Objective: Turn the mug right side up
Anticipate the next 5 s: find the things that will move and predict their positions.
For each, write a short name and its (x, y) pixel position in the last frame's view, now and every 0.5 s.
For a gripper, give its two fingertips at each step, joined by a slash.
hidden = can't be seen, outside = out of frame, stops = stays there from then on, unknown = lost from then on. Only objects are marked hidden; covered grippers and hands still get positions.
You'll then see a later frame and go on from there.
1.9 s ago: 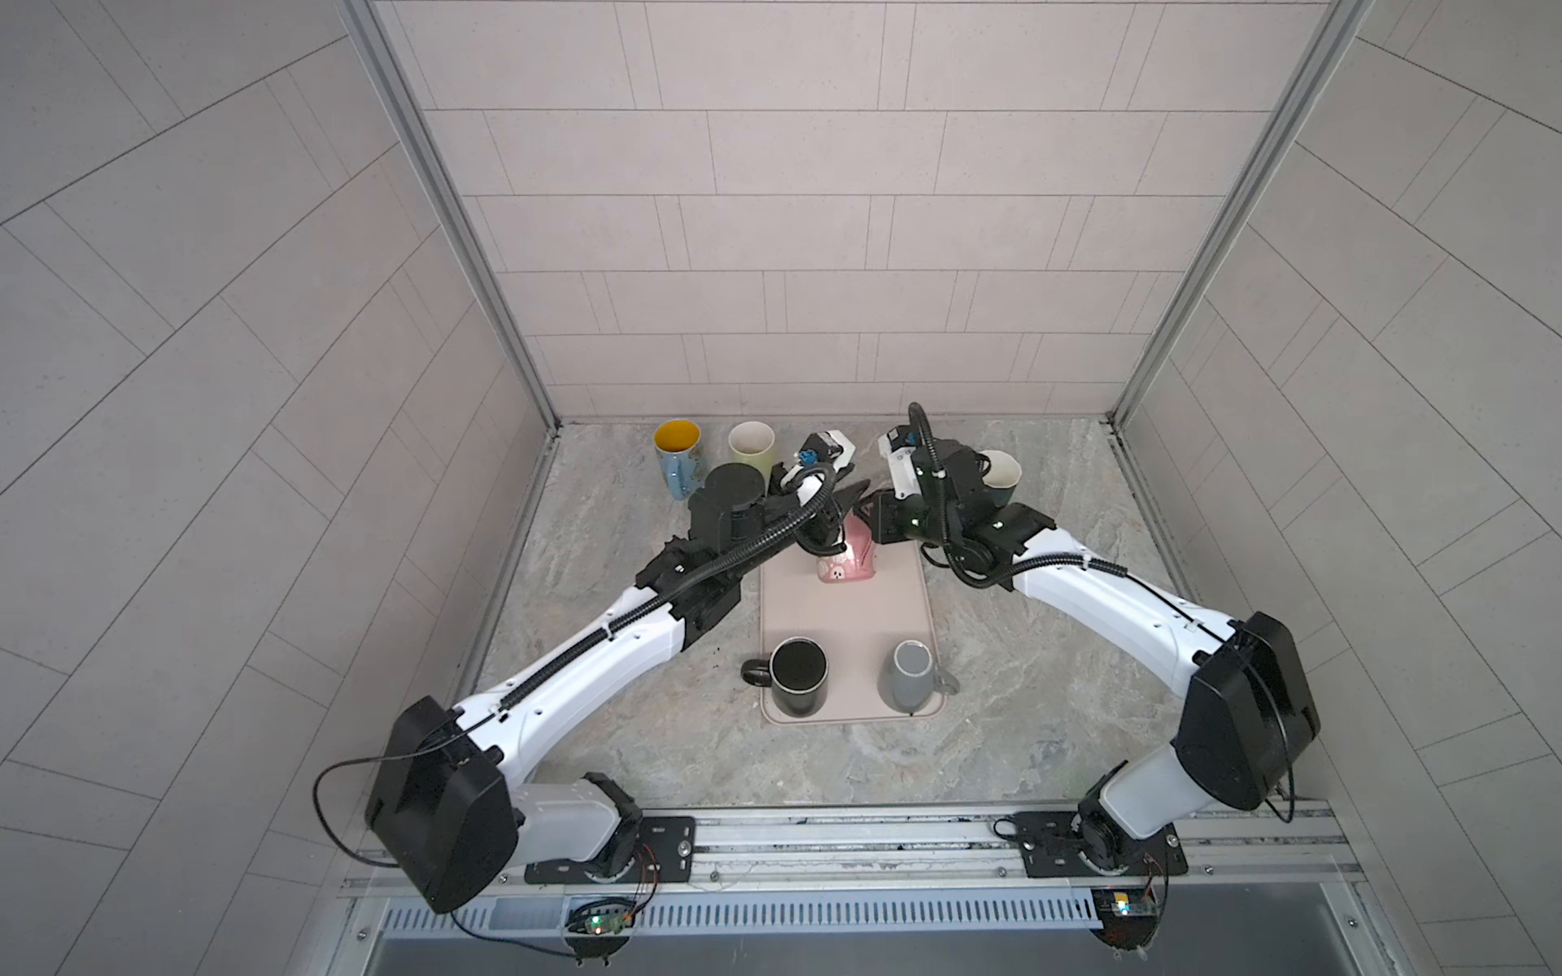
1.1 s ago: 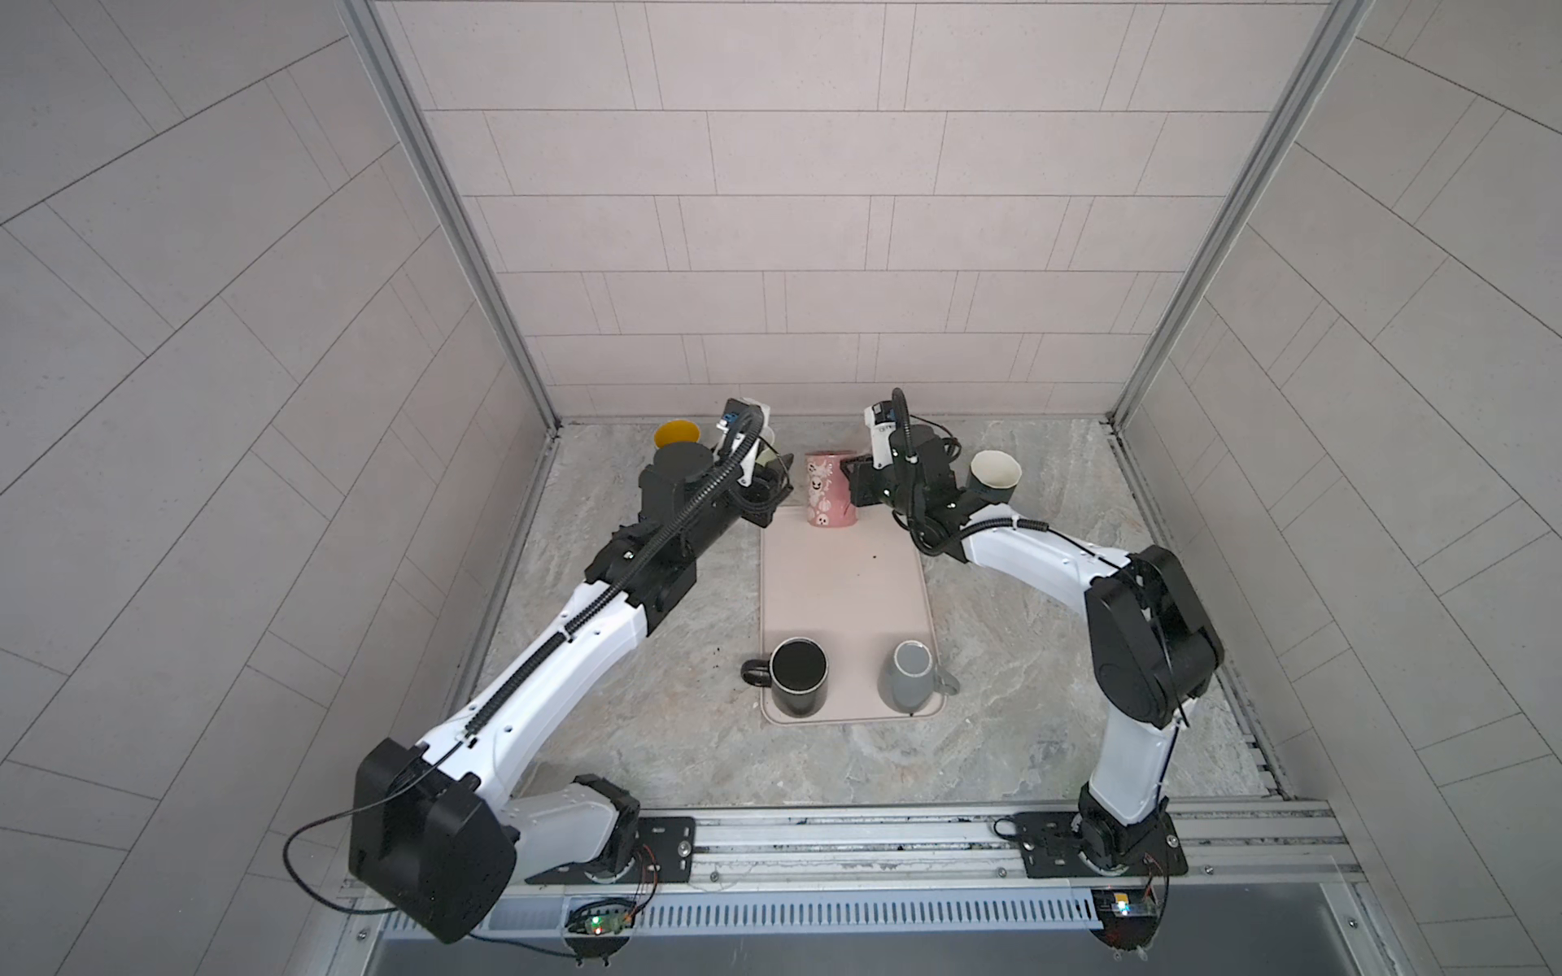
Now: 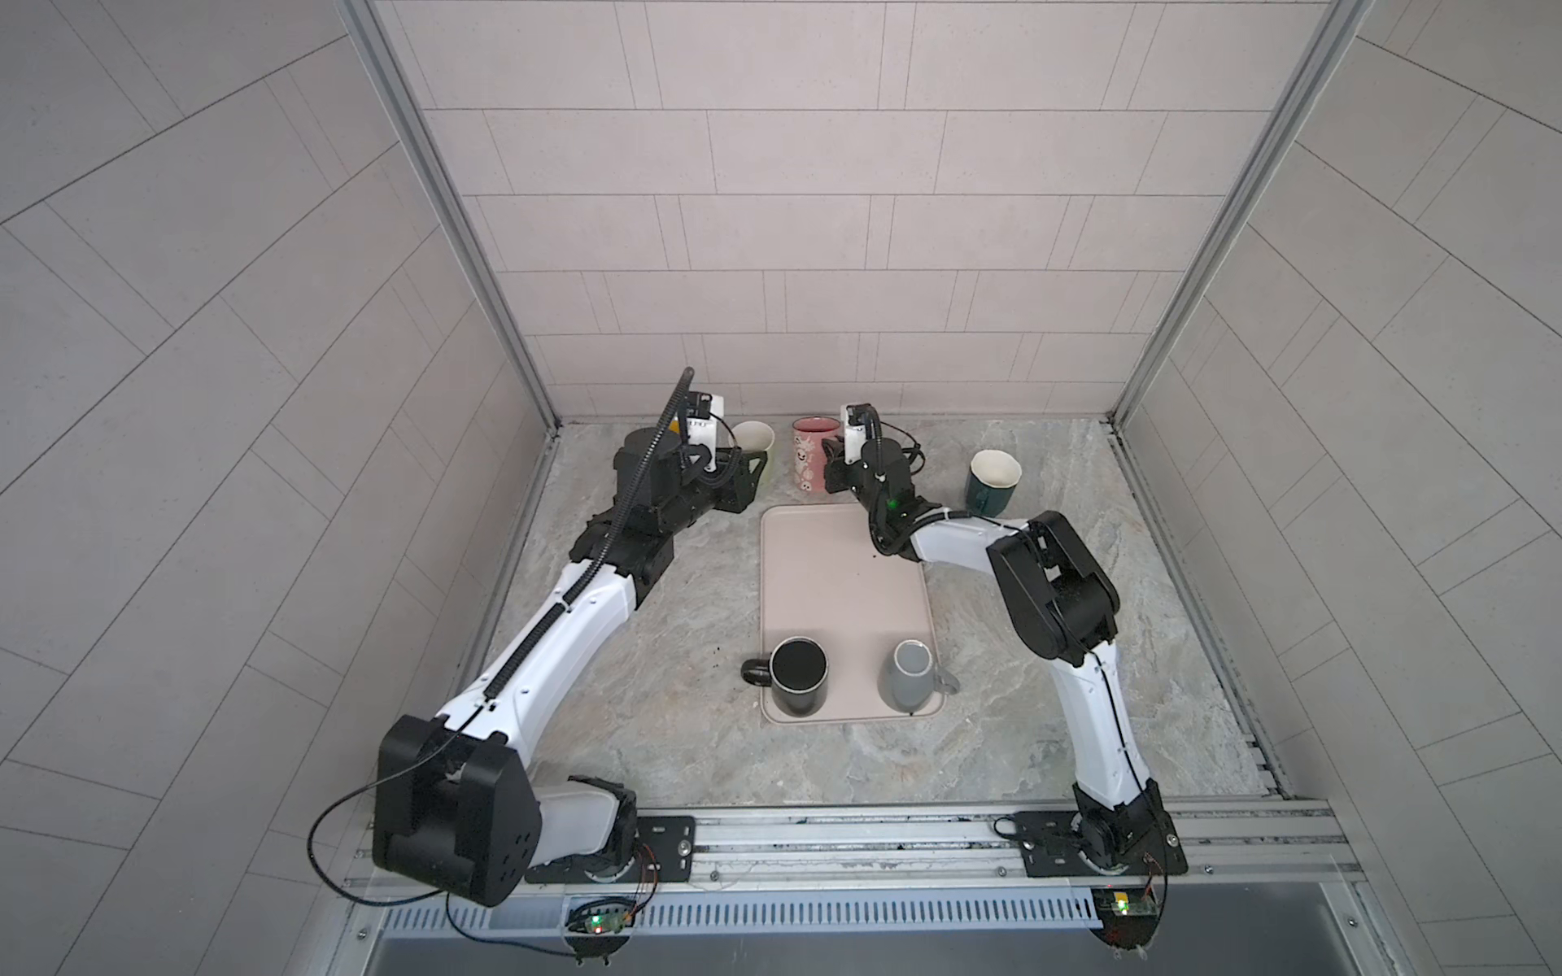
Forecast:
left gripper: (766, 454)/(754, 486) (768, 454)/(756, 486) (769, 454)/(757, 486) (767, 455)/(755, 488) (763, 458)/(751, 491) (744, 464)/(735, 498) (742, 559)/(710, 590) (744, 591)/(722, 635) (737, 611)/(723, 664) (746, 627)/(732, 680) (759, 639)/(749, 686)
right gripper: (823, 444)/(827, 481) (823, 443)/(826, 481) (823, 445)/(825, 484) (827, 451)/(831, 491) (834, 460)/(842, 501) (862, 447)/(871, 493) (903, 486)/(915, 529) (917, 512)/(931, 556) (918, 521)/(933, 565) stops

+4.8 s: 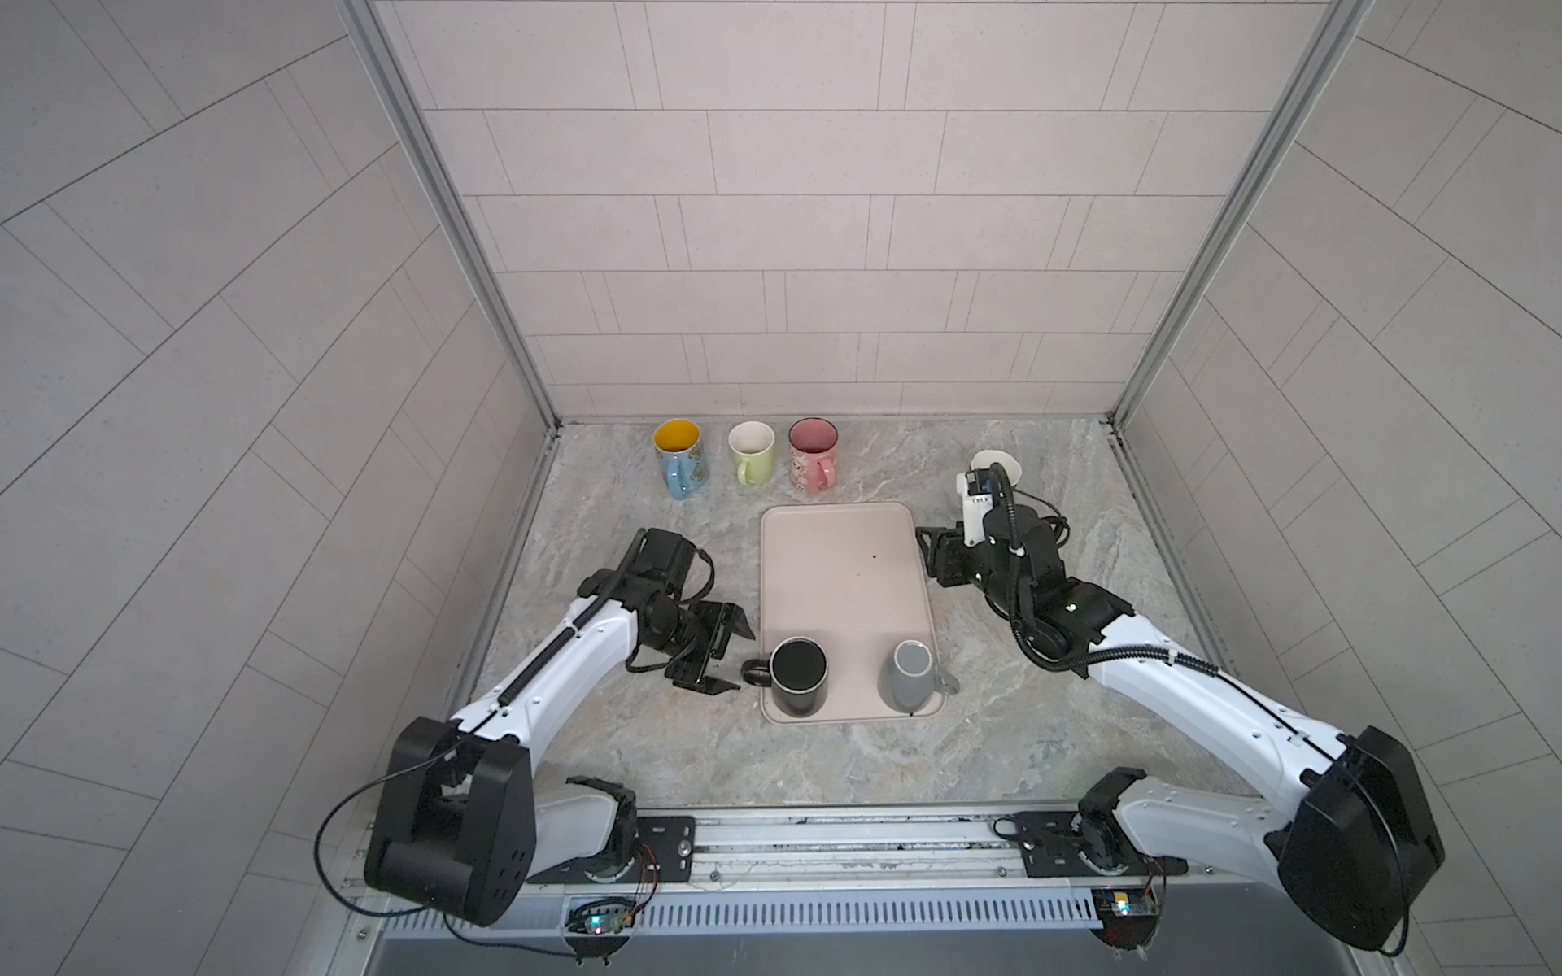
black mug: (796, 676) (796, 676) (796, 676) (799, 678) (806, 663) (812, 583) (803, 537) (798, 534) (810, 508) (808, 491) (808, 493)
left gripper: (754, 637)/(739, 688) (766, 642)/(764, 683) (774, 656)/(769, 681) (777, 661)/(772, 678) (785, 646)/(779, 660) (800, 558)/(793, 570) (791, 508)/(788, 525) (786, 532)/(781, 547) (810, 508)/(801, 515) (810, 484)/(801, 489) (810, 488)/(801, 493)
right gripper: (915, 529)/(930, 571) (918, 532)/(932, 573) (920, 532)/(932, 573) (920, 532)/(933, 573) (923, 532)/(935, 573) (931, 528)/(942, 572) (918, 500)/(937, 544) (883, 488)/(915, 532) (837, 510)/(874, 544) (813, 494)/(846, 520) (801, 481)/(820, 508)

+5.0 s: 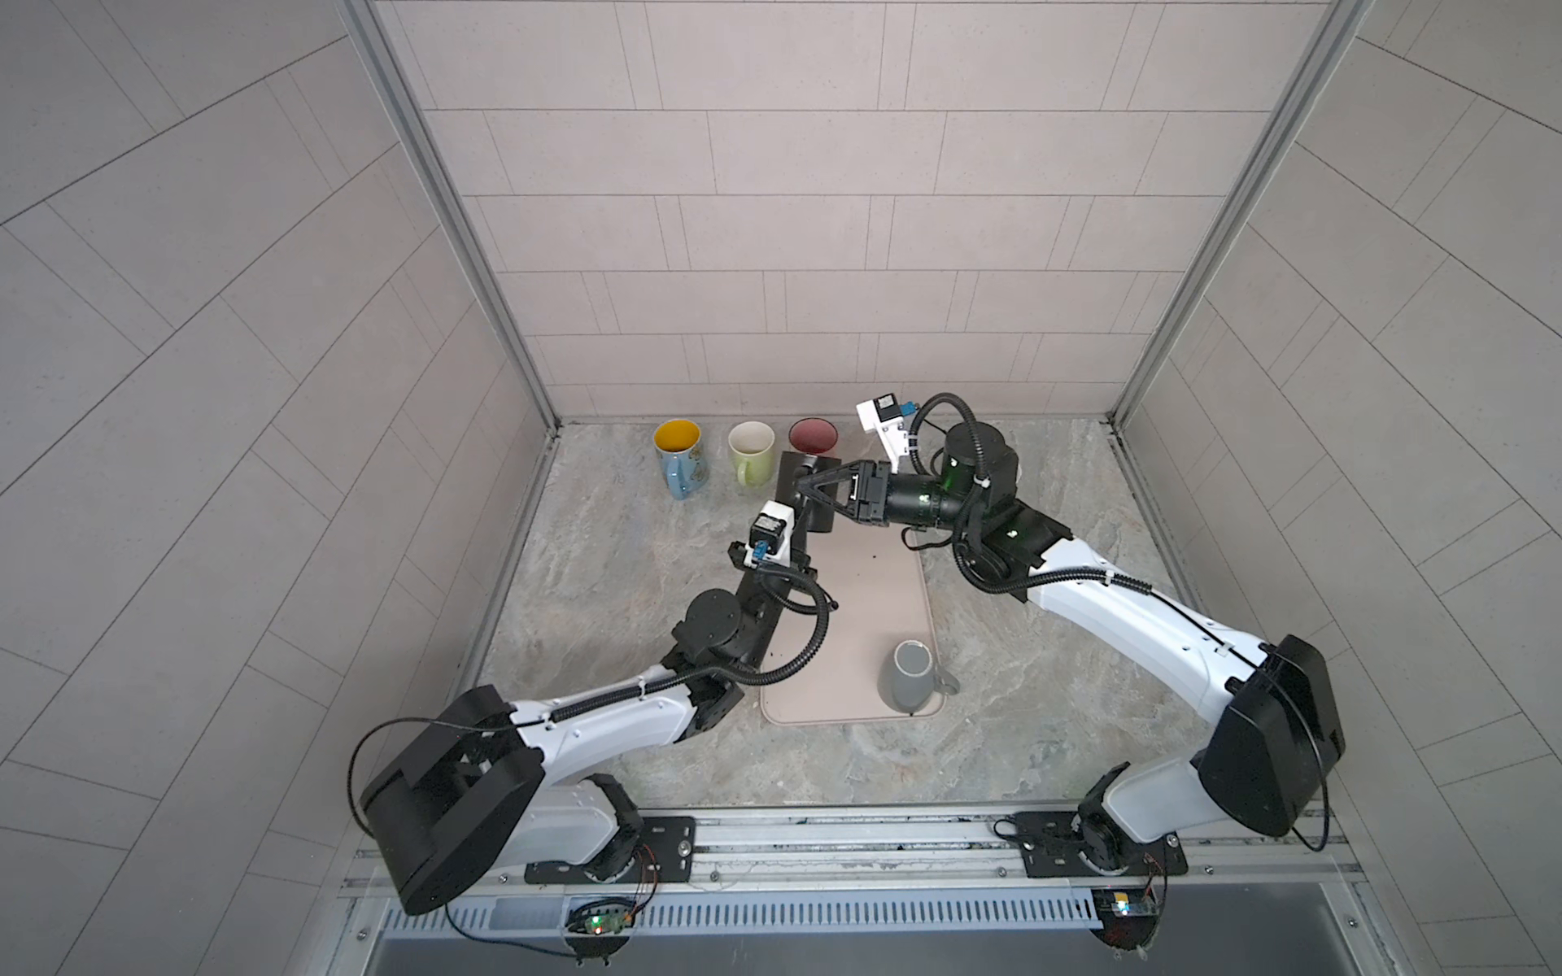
black mug: (808, 493) (808, 493) (810, 493) (821, 491) (847, 486) (873, 481) (886, 475) (881, 466) stops
left gripper: (810, 488)/(801, 493) (811, 488)/(800, 493) (812, 490)/(799, 493) (809, 492)/(790, 495) (799, 495)/(771, 499) (789, 498)/(751, 503) (774, 495)/(735, 500) (749, 483)/(725, 488) stops
right gripper: (801, 481)/(820, 508) (797, 483)/(816, 508) (795, 483)/(813, 509) (802, 482)/(818, 509) (823, 480)/(838, 507) (844, 477)/(857, 504) (856, 472)/(870, 500) (854, 464)/(871, 493) (849, 454)/(866, 483) (849, 464)/(866, 493) (847, 467)/(866, 498)

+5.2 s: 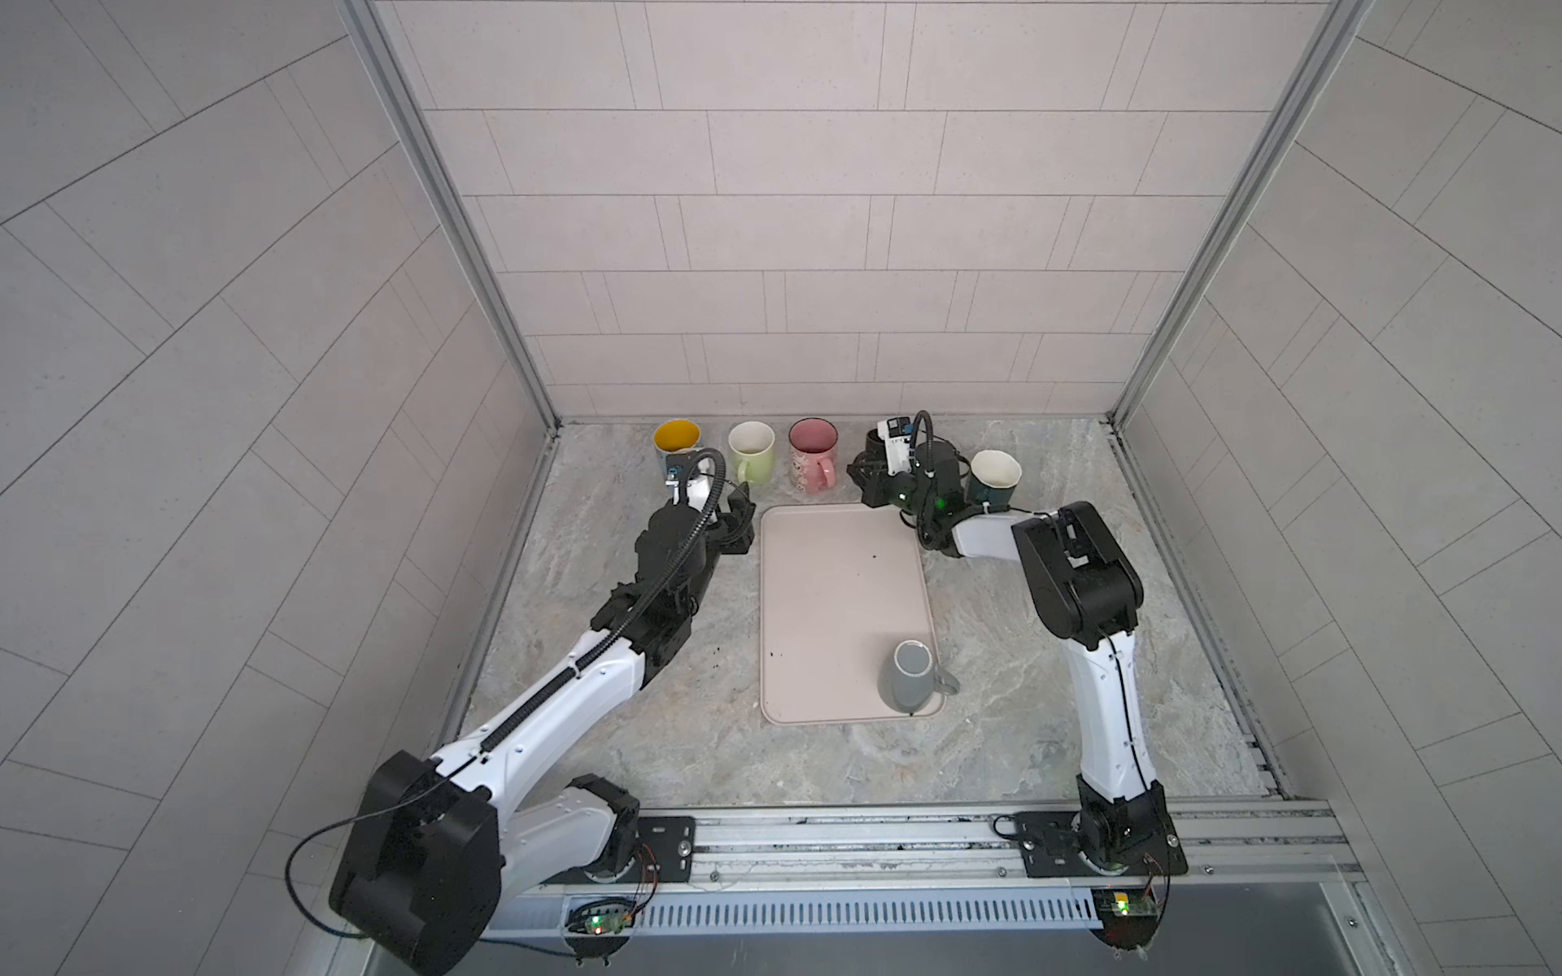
left gripper: (744, 481)/(720, 486) (744, 481)/(720, 486) (744, 483)/(720, 486) (742, 483)/(718, 488) (737, 486)/(715, 490) (735, 479)/(718, 490) (730, 476)/(725, 493) (725, 476)/(730, 495) (714, 474)/(725, 495) (706, 473)/(721, 497) (701, 475)/(719, 499)
right gripper: (847, 466)/(866, 498) (849, 466)/(866, 498) (849, 461)/(869, 500) (864, 473)/(874, 512) (874, 437)/(898, 476) (928, 542)/(960, 562) (957, 642)/(1006, 659) (947, 654)/(986, 688) (938, 647)/(970, 688) (935, 644)/(961, 690) (930, 647)/(956, 695)

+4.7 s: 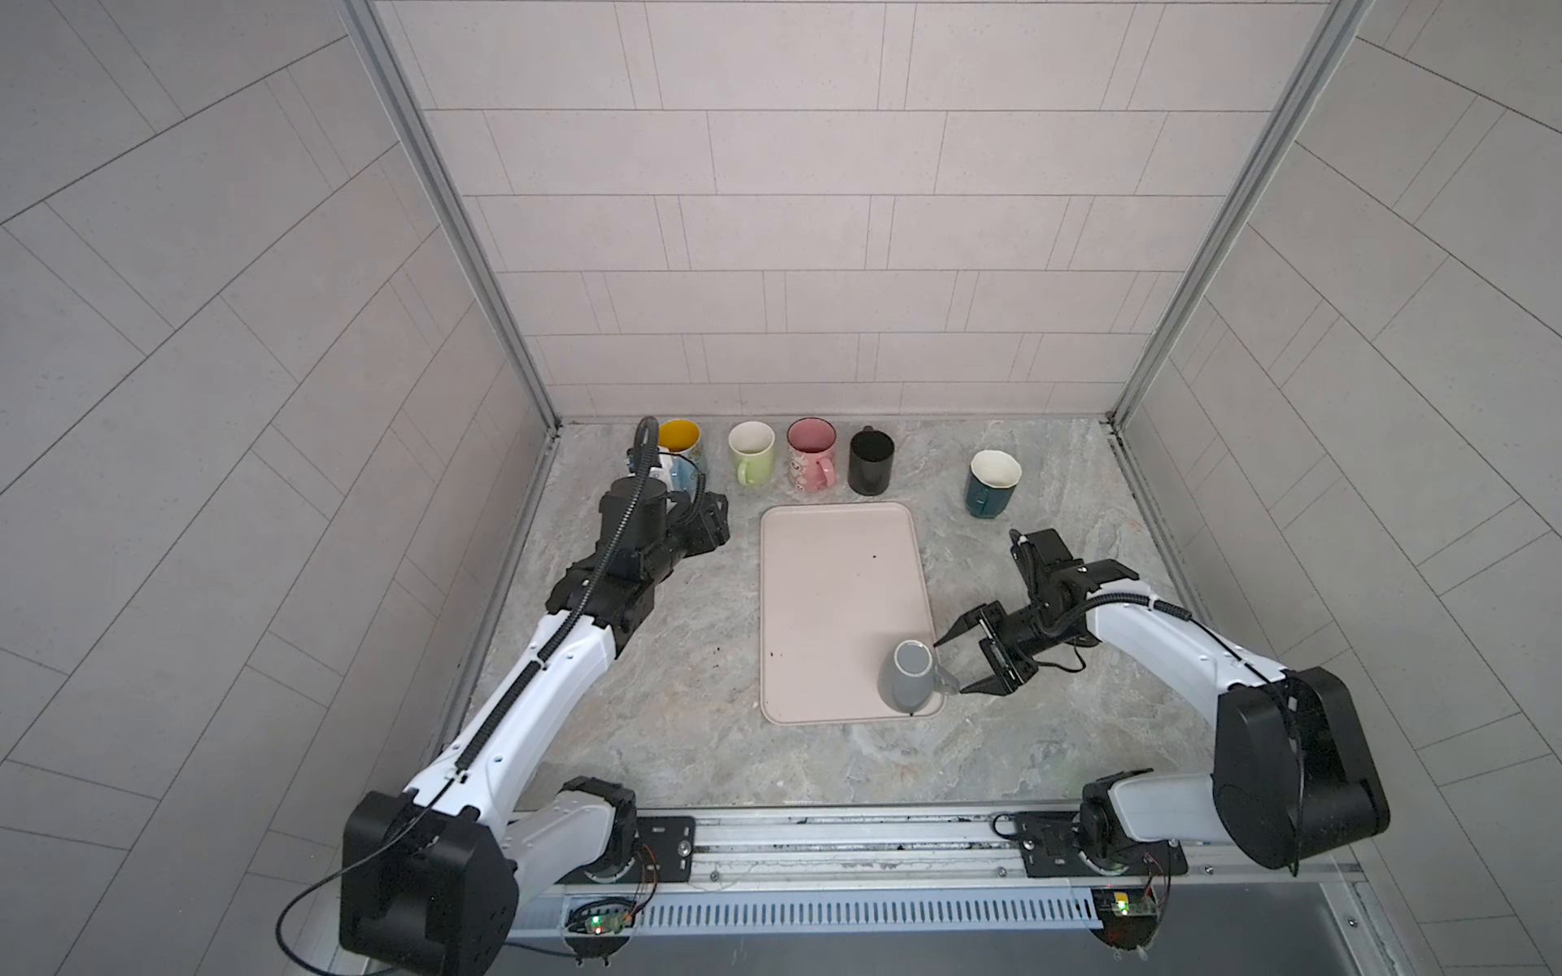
grey mug: (910, 676) (908, 676) (906, 676) (903, 678) (901, 678) (898, 680) (890, 663) (877, 613) (874, 567) (849, 552) (844, 560)
left gripper: (703, 473)/(720, 498) (700, 476)/(718, 500) (696, 476)/(713, 500) (694, 476)/(711, 502) (691, 477)/(709, 503) (688, 478)/(708, 503) (689, 478)/(708, 503) (691, 478)/(710, 503) (739, 458)/(733, 489) (774, 463)/(753, 490) (807, 491)/(790, 509)
right gripper: (935, 644)/(959, 691) (928, 649)/(954, 698) (925, 647)/(948, 692) (925, 651)/(937, 685) (924, 655)/(931, 681) (923, 659)/(928, 677) (915, 639)/(922, 651) (895, 584)/(906, 597) (852, 528)/(864, 541) (822, 531)/(832, 541) (813, 554)/(823, 564)

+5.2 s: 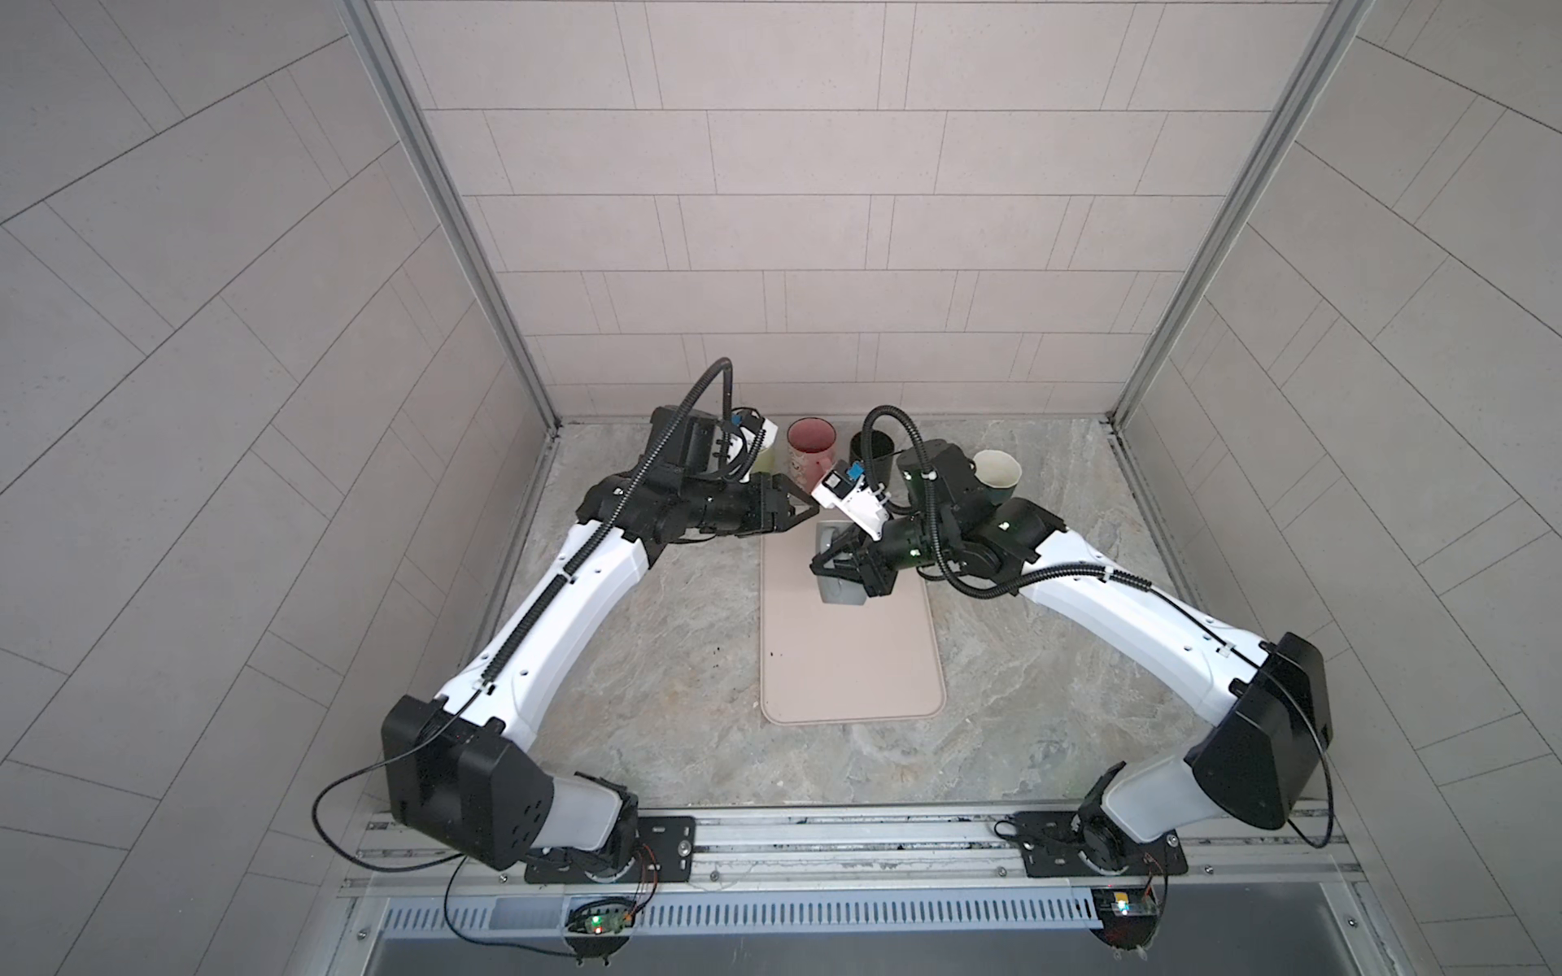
grey mug: (842, 564) (838, 564) (837, 567) (843, 574) (854, 581) (857, 585) (854, 588) (849, 586) (842, 593) stops
left gripper: (820, 503)/(805, 517) (826, 515)/(811, 532) (831, 525)/(817, 544) (833, 534)/(821, 551) (836, 546)/(824, 562) (835, 554)/(822, 569) (830, 559)/(818, 573) (827, 559)/(818, 573) (827, 569)/(818, 583) stops
right gripper: (810, 564)/(820, 573) (806, 564)/(816, 573) (803, 566)/(813, 575) (805, 571)/(815, 581) (810, 579)/(820, 589) (811, 585)/(821, 595) (808, 588)/(818, 598) (803, 588)/(815, 598) (805, 593)/(815, 603) (811, 592)/(824, 604) (815, 588)/(832, 603)

